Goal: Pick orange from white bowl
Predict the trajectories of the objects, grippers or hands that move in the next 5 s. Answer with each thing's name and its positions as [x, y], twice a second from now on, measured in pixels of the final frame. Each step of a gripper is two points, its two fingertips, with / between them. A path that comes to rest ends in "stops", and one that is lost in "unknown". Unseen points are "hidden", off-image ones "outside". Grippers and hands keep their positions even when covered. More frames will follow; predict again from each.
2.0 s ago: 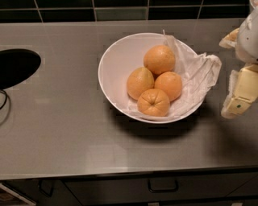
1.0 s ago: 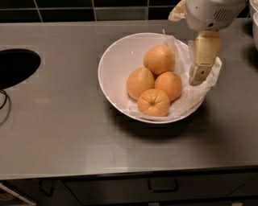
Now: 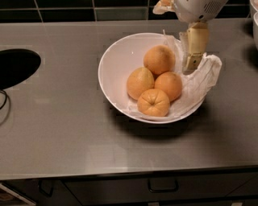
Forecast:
robot gripper: [154, 12]/[186, 73] [155, 10]/[188, 67] [155, 9]/[189, 65] [152, 16]/[183, 64] [152, 27]/[177, 65] [153, 36]/[172, 66] [153, 39]/[171, 67] [150, 40]/[169, 67] [148, 42]/[168, 68] [147, 44]/[168, 70] [146, 46]/[168, 71]

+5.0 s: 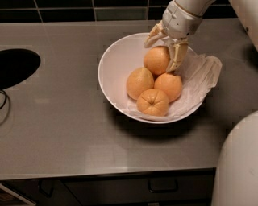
robot gripper: [146, 46]/[168, 71] [144, 45]/[169, 70] [141, 37]/[169, 65] [138, 30]/[167, 58] [136, 26]/[168, 56] [136, 24]/[170, 57] [135, 22]/[172, 58] [144, 33]/[168, 57] [147, 38]/[171, 60] [146, 41]/[171, 62] [146, 44]/[172, 64]

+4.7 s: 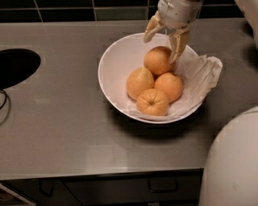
orange: [160, 61] [160, 61] [160, 61] [160, 61] [161, 62] [161, 63] [161, 63] [161, 63] [163, 61] [166, 58] [169, 55]
robot gripper: [145, 41]/[171, 62] [146, 45]/[172, 65] [147, 48]/[174, 68] [147, 51]/[176, 71] [147, 53]/[178, 73] [147, 55]/[178, 74] [147, 56]/[176, 73] [147, 56]/[176, 73] [149, 53]/[178, 71] [152, 49]/[182, 69] [156, 45]/[185, 66]

